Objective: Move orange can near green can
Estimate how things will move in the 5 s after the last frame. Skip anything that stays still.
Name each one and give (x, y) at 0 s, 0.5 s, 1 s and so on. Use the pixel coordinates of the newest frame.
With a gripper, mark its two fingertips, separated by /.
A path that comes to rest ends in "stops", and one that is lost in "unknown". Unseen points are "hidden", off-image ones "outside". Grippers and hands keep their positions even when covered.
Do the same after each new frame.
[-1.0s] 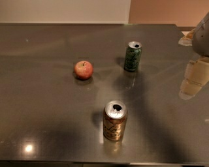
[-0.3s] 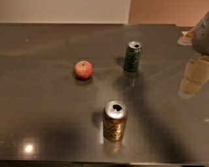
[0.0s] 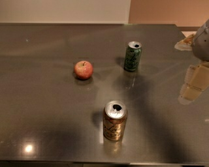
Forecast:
orange soda can: (115, 121) (115, 121) (115, 121) (115, 121) (115, 121) (116, 119) (118, 114) (123, 104) (132, 85) (139, 72) (144, 62)
robot gripper: (175, 47)/(183, 102) (159, 58)/(171, 117) (140, 70)/(155, 132) (125, 83)/(143, 149) (116, 89)/(131, 151) (111, 91)/(122, 143) (114, 91)/(119, 127) (118, 85)/(120, 110) (129, 67)/(128, 90) (136, 53)/(135, 74) (141, 45)/(140, 63)

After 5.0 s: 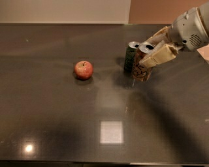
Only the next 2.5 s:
orange soda can: (144, 62) (147, 59) (149, 59) (149, 61) (149, 62) (172, 64)
robot gripper: (141, 45)/(140, 63) (145, 43)/(144, 59) (148, 44)/(146, 58) (147, 47)/(146, 60) (148, 48)/(146, 61) (155, 39)/(153, 71)

